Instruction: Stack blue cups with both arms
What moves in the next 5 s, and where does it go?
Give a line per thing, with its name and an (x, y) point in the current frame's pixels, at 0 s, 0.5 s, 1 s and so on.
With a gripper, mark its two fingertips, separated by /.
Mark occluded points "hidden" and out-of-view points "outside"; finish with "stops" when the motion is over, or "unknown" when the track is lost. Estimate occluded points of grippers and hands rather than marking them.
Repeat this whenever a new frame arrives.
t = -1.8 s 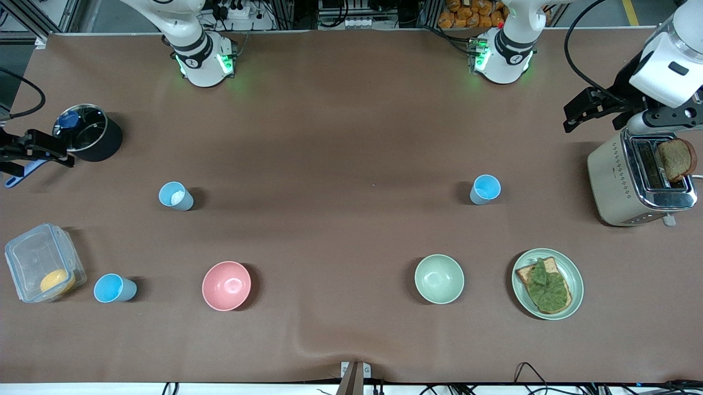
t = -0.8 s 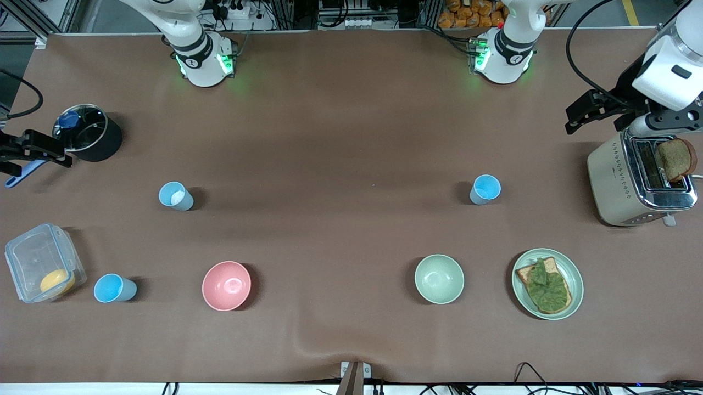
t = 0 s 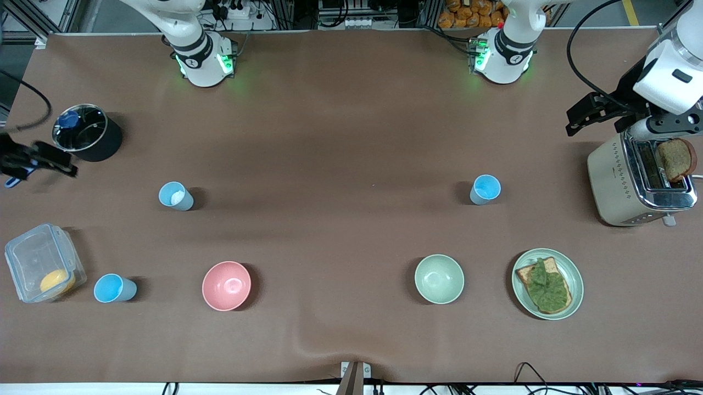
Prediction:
pale blue cup with white inside: (176, 196) (176, 196) (179, 198) (182, 198) (184, 199) (196, 202) (216, 203) hidden hidden hidden (358, 173)
robot's right gripper: (26, 174)/(72, 171) (108, 211)/(144, 208) (170, 199)/(199, 196) (171, 195)/(199, 194) (187, 197)/(203, 197) (196, 199)/(196, 199) (257, 187)/(258, 187) (345, 170)/(346, 170) (365, 173)/(367, 174) (352, 175)/(376, 177) (271, 191)/(307, 197)

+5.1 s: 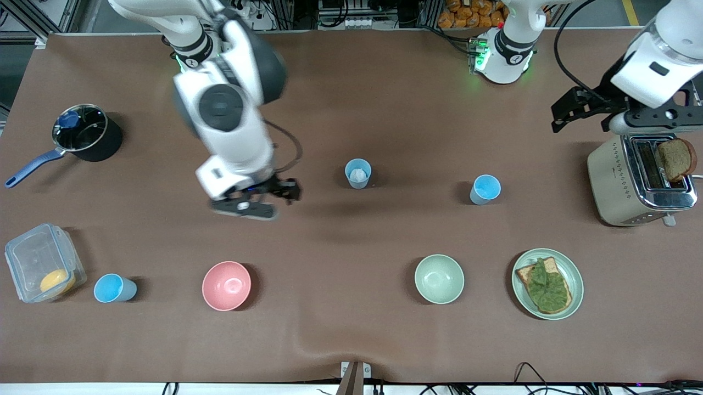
bright blue cup: (485, 190) (485, 190) (485, 190) (485, 190) (485, 190) (485, 190) (485, 190) (485, 190) (482, 193) (472, 191) (442, 175)
robot's left gripper: (555, 129)/(600, 128) (553, 150)/(595, 148) (542, 172)/(585, 170) (512, 193)/(549, 193) (476, 199)/(508, 201) (463, 195)/(493, 198) (460, 190)/(489, 193) (464, 190)/(481, 192) (471, 191)/(472, 191) (464, 192)/(465, 192) (433, 169)/(434, 169)
robot's right gripper: (250, 196)/(287, 201) (150, 194)/(191, 196) (81, 172)/(125, 175) (38, 159)/(83, 156) (42, 152)/(85, 150) (43, 151)/(86, 149) (35, 149)/(81, 147) (33, 151)/(80, 148) (24, 148)/(73, 146) (34, 148)/(82, 144) (36, 146)/(84, 142)

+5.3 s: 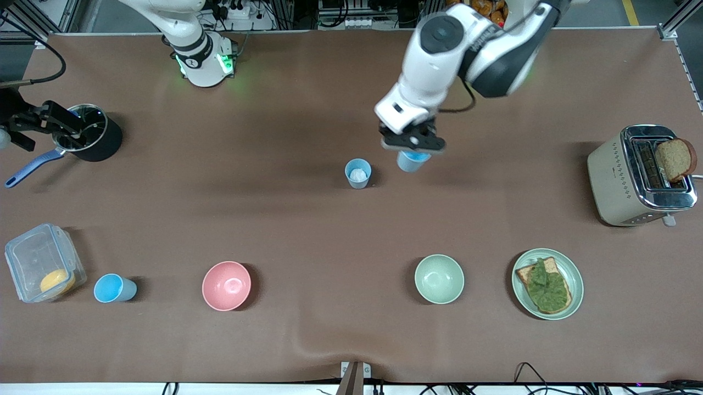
bright blue cup: (414, 156) (380, 146) (369, 151) (361, 157) (360, 161) (359, 166) stops
robot's left gripper: (397, 147)/(399, 147) (364, 135)/(365, 135) (356, 148)/(357, 148) (351, 152)/(352, 152) (348, 156)/(349, 156) (347, 161)/(348, 161) (346, 162)/(346, 162) (341, 162)/(351, 162) (339, 164)/(355, 165) (369, 169)/(404, 169) (471, 150)/(513, 150)
robot's right gripper: (35, 146)/(83, 143) (32, 146)/(81, 142) (34, 145)/(82, 141) (33, 143)/(82, 140) (34, 140)/(82, 136) (33, 136)/(82, 133) (33, 136)/(81, 133) (33, 136)/(81, 133) (33, 136)/(81, 132) (29, 132)/(78, 128) (28, 131)/(77, 127)

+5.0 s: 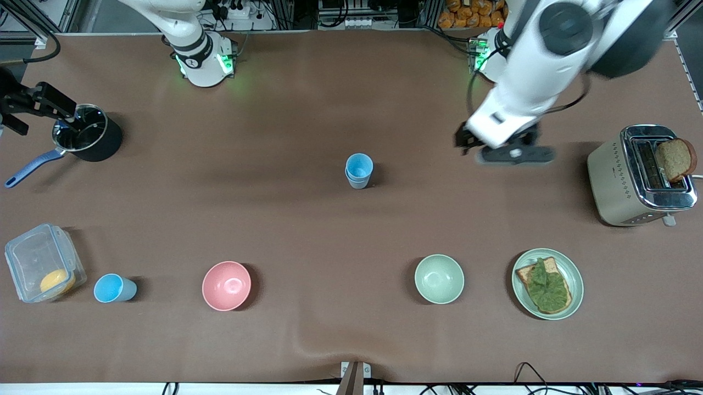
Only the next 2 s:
robot's left gripper: (465, 152)/(505, 152) (533, 136)/(578, 134) (591, 129)/(638, 130) (611, 120)/(660, 119) (620, 119)/(670, 117)

